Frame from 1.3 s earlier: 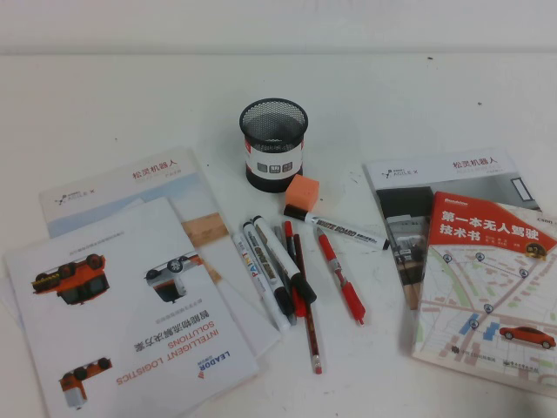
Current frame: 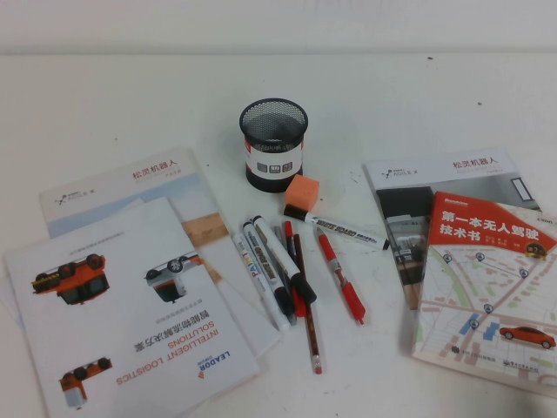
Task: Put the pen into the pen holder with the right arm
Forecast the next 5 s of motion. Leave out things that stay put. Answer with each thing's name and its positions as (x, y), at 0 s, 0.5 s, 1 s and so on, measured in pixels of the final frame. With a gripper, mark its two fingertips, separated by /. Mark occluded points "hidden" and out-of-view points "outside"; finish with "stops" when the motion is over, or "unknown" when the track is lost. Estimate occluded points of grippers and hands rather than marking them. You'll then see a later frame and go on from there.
red gel pen: (341, 278) (341, 278) (341, 278) (341, 278) (341, 278) (341, 278) (341, 278) (341, 278) (339, 278) (334, 255) (332, 149)
robot's right gripper: outside outside outside outside outside (482, 278)/(482, 278) (347, 252)/(347, 252) (328, 270)/(347, 258) (334, 283)/(348, 274) (330, 262)/(336, 258) (324, 154)/(332, 153)

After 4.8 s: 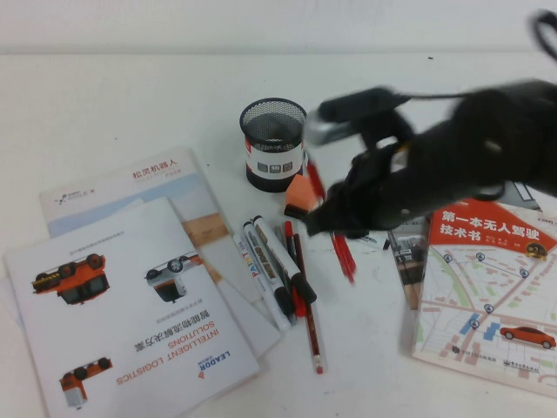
red gel pen: (331, 219) (324, 86) (291, 59) (270, 101) (273, 123) stops
robot's right gripper: (324, 224)/(332, 221) (323, 70)/(332, 69) (284, 58)/(291, 57) (250, 85)/(272, 78) (285, 27)/(286, 27) (397, 84)/(397, 84) (468, 143)/(468, 143) outside outside outside outside

